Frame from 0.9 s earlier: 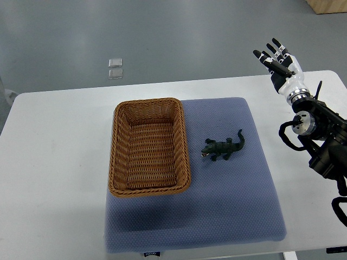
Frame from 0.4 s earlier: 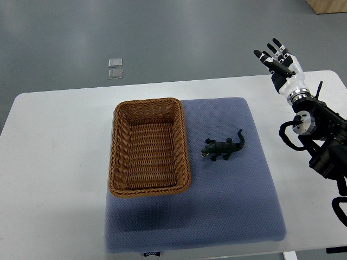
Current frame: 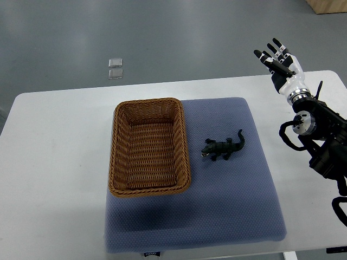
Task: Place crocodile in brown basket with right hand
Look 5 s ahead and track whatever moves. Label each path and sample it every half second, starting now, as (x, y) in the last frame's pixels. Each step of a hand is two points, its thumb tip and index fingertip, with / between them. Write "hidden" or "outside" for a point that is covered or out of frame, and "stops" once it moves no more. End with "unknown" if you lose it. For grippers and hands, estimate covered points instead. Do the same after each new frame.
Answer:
dark green toy crocodile: (223, 147) (223, 147) (223, 147) (223, 147) (223, 147) (223, 147) (223, 147) (223, 148) (224, 148) (227, 145) (235, 133)
right robot hand: (255, 51)/(274, 40) (264, 45)/(284, 31) (261, 74)/(262, 55) (257, 103)/(240, 79) (252, 132)/(219, 104) (241, 154)/(209, 126) (236, 161)/(208, 133) (235, 161)/(210, 138) (235, 159)/(213, 140) (238, 154)/(218, 136) (245, 142)/(227, 124)

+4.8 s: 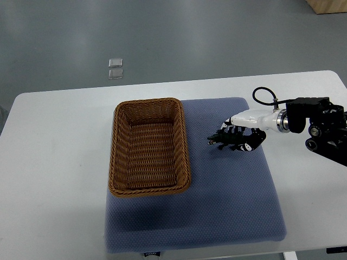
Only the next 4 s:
dark green toy crocodile: (230, 138) (241, 125) (241, 108) (193, 88) (136, 126) (144, 145) (147, 149) stops
right robot hand: (241, 147)/(222, 129) (251, 135)/(234, 117) (251, 118)/(234, 99) (207, 98)/(186, 77) (155, 135)/(129, 115) (160, 145)/(132, 126) (175, 117)/(153, 85) (206, 76)/(207, 45) (227, 65)/(243, 47)

